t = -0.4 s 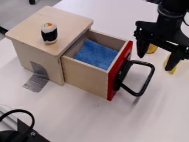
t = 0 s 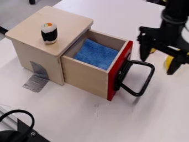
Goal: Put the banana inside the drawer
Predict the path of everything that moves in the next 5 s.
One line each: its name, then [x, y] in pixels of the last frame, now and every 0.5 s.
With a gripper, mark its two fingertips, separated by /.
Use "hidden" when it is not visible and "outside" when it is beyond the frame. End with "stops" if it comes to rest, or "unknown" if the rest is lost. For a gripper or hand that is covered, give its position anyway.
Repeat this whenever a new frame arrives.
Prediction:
yellow banana: [177, 58] [174, 57] [172, 56] [171, 55] [173, 55] stops
black robot gripper: [143, 61]/[170, 74] [145, 60]/[169, 71] [147, 59]/[168, 69] [148, 60]/[163, 68] [153, 57]/[159, 60] [165, 38]/[170, 40] [172, 31]/[188, 38] [171, 43]/[188, 53] [167, 49]/[188, 59] [163, 49]/[181, 60] [160, 48]/[174, 60]

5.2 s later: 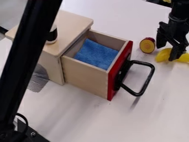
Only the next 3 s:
yellow banana: [173, 55] [173, 55] [170, 47] [163, 27] [132, 36] [106, 53] [104, 55]
black robot gripper: [159, 48]/[171, 60] [159, 51]/[169, 60] [155, 46]/[164, 54] [144, 29]/[157, 37] [113, 40]/[127, 48] [88, 58]/[103, 65] [83, 60]/[99, 67]

